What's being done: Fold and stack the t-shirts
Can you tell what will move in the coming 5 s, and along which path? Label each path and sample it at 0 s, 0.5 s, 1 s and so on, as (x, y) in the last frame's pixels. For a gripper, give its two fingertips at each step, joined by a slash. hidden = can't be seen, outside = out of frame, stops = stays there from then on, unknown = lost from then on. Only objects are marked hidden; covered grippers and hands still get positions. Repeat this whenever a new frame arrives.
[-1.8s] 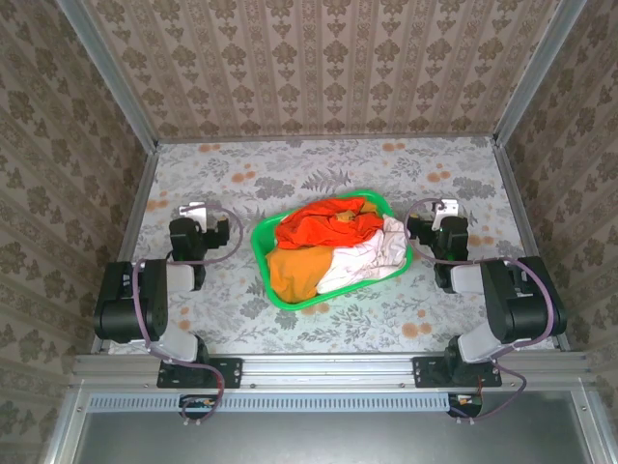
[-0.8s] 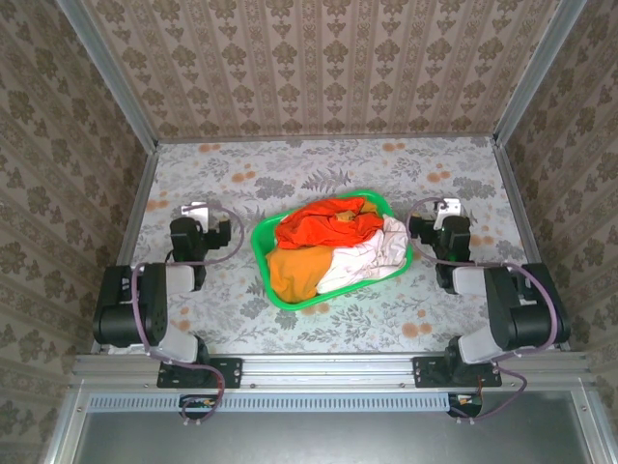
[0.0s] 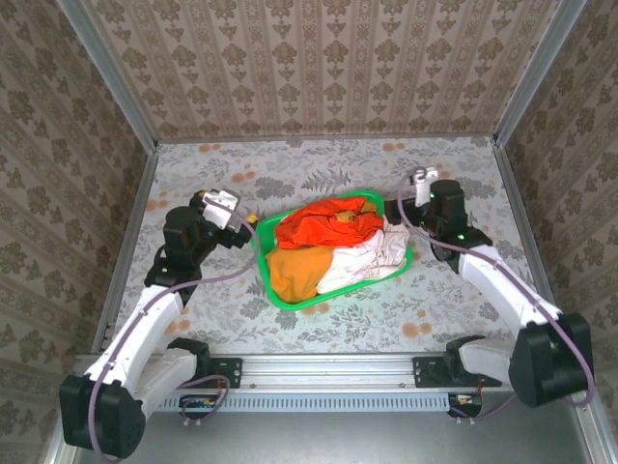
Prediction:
green plastic basket: (331, 249) (336, 248) (389, 208) (443, 189) (474, 183) (484, 172) (487, 165) stops
bright orange t-shirt: (327, 224) (331, 222) (400, 191) (460, 176) (491, 171) (501, 162) (503, 156) (503, 155) (503, 155) (501, 155) (488, 150)
mustard yellow t-shirt: (299, 270) (303, 268) (357, 199) (413, 161) (446, 151) (458, 140) (461, 134) stops
white t-shirt: (366, 259) (370, 257) (402, 227) (436, 208) (458, 199) (468, 187) (471, 180) stops
robot's left gripper: (217, 195)/(251, 214) (220, 202)/(253, 222) (235, 204)/(266, 225) (273, 200)/(300, 223) (286, 201)/(311, 227) (287, 201)/(312, 228) (288, 202)/(312, 229) (296, 204)/(318, 231) (313, 207)/(333, 237) stops
robot's right gripper: (392, 200)/(427, 192) (389, 214)/(400, 212) (442, 213)/(446, 216) (491, 228)/(491, 232) (512, 231)/(512, 235) (517, 215)/(516, 219) (517, 201)/(516, 211) (509, 164)/(523, 197) (484, 147)/(517, 162) (493, 156)/(493, 156) (505, 113)/(505, 113)

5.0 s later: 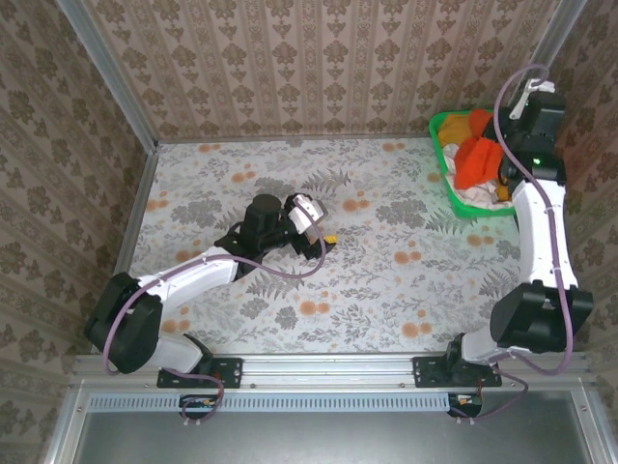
bright orange t-shirt: (488, 150) (462, 141) (383, 190) (317, 232) (317, 232) (317, 232) (312, 228) (295, 213) (293, 194) (295, 216) (288, 195)
mustard yellow t-shirt: (462, 132) (477, 149) (483, 153) (488, 157) stops
robot's left gripper: (316, 205)/(335, 236) (308, 199)/(329, 229) (242, 197)/(274, 215) (226, 212)/(259, 218) (236, 214)/(262, 200) (264, 220)/(280, 206) (272, 212)/(273, 212) (230, 157)/(231, 156) (176, 153)/(176, 153) (155, 155)/(155, 155) (159, 130)/(160, 130)
robot's right gripper: (505, 113)/(505, 113) (470, 72)/(470, 72) (359, 86)/(359, 86) (377, 145)/(402, 150) (301, 259)/(323, 240) (292, 288)/(299, 270) (297, 265)/(297, 265) (358, 174)/(358, 174) (406, 150)/(406, 150) (404, 145)/(404, 145) (395, 108)/(395, 108)

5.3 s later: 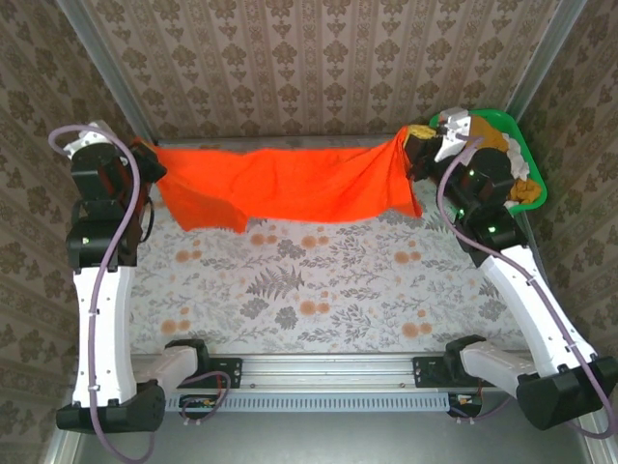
bright orange t-shirt: (285, 185) (291, 247) (292, 251) stops
robot's left gripper: (143, 148)/(144, 147) (186, 227)/(211, 204) (208, 271)/(229, 255) (210, 294)/(222, 283) (211, 293)/(219, 287) (213, 290)/(214, 290) stops
robot's right gripper: (410, 128)/(410, 128) (377, 178)/(409, 174) (377, 215)/(405, 218) (372, 227)/(399, 232) (371, 227)/(399, 232) (380, 229)/(410, 236) (393, 258)/(408, 268) (394, 256)/(404, 272) (389, 248)/(397, 265) (409, 236)/(411, 243) (413, 251)/(416, 260)

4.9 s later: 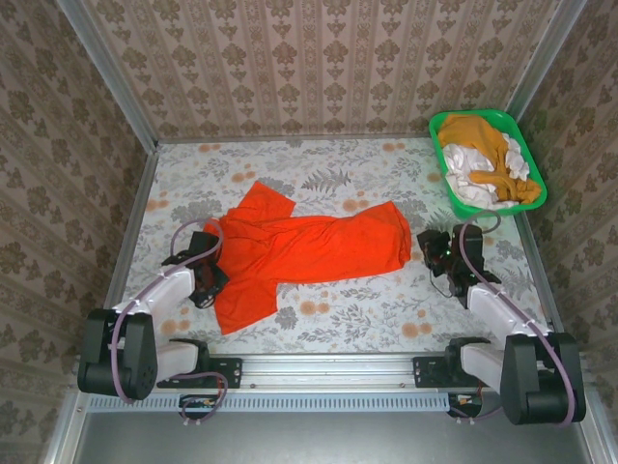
bright orange t-shirt: (291, 252) (291, 252) (291, 250) (294, 225) (299, 191) (292, 183) (285, 143) (278, 103) (284, 126) (298, 180) (311, 231)
robot's left gripper: (213, 290)/(213, 290) (213, 290)/(213, 290) (213, 290)/(213, 289) (196, 232)/(196, 232) (136, 155)/(136, 155) (89, 125)/(89, 125) (145, 91)/(145, 91) (115, 16)/(115, 15) (187, 197)/(187, 197) (214, 275)/(214, 275) (214, 291)/(214, 291)
robot's right gripper: (419, 237)/(421, 244) (401, 258)/(404, 269) (397, 255)/(397, 255) (414, 199)/(414, 199) (451, 129)/(451, 129) (482, 101)/(482, 101) (439, 81)/(439, 81) outside (423, 187)/(423, 187) (416, 261)/(417, 261) (422, 272)/(422, 272)

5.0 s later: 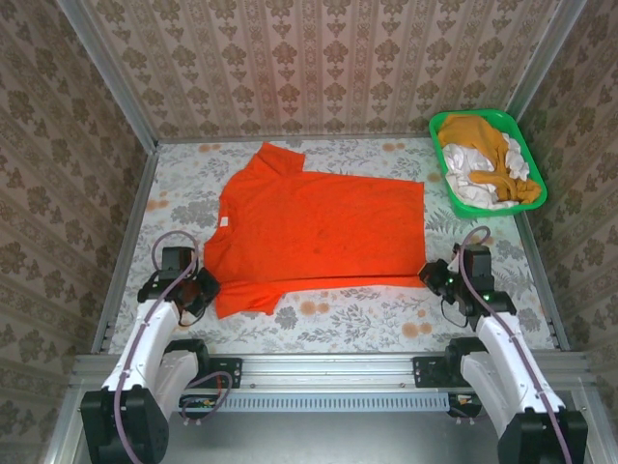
robot's left gripper: (214, 291)/(214, 291) (202, 286)/(216, 270) (224, 238)/(248, 222) (233, 231)/(256, 214) (230, 220)/(252, 202) (209, 226)/(236, 208) (218, 288)/(231, 279) (226, 286)/(233, 281) (228, 284)/(229, 283) (226, 292)/(226, 291) (227, 294)/(227, 294)
robot's right gripper: (422, 272)/(422, 272) (408, 286)/(425, 305) (388, 233)/(411, 246) (377, 214)/(399, 226) (373, 191)/(395, 203) (367, 197)/(391, 207) (367, 218)/(391, 229) (368, 220)/(392, 231) (383, 224)/(406, 237) (409, 271)/(427, 285) (411, 276)/(424, 287)

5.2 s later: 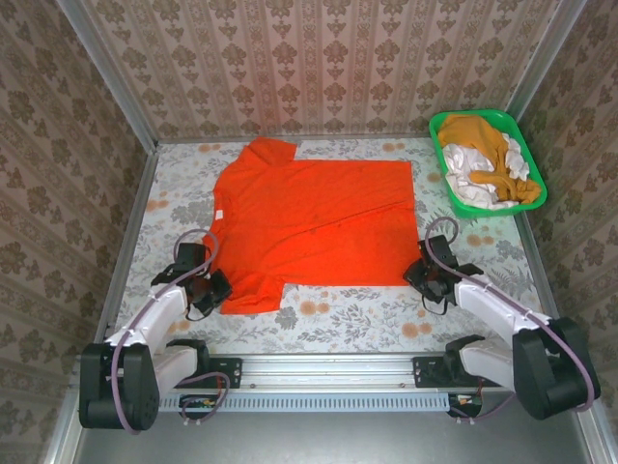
bright orange t-shirt: (308, 224) (308, 223) (308, 218) (309, 206) (309, 201) (310, 199) (310, 199) (311, 198) (311, 198) (308, 199) (304, 200)
robot's left gripper: (227, 294)/(227, 294) (226, 293)/(226, 293) (223, 268)/(223, 267) (223, 238)/(223, 238) (226, 213)/(226, 213) (230, 203)/(230, 203) (234, 202)/(234, 202) (236, 198)/(236, 198) (233, 202)/(247, 191) (237, 197)/(262, 181) (227, 226)/(250, 208)
robot's right gripper: (411, 276)/(422, 284) (416, 277)/(416, 277) (420, 254)/(420, 255) (416, 232)/(416, 232) (414, 219)/(414, 219) (415, 216)/(415, 216) (414, 214)/(414, 214) (416, 214)/(416, 214) (404, 203)/(420, 214) (382, 202)/(405, 213) (387, 219)/(409, 229)

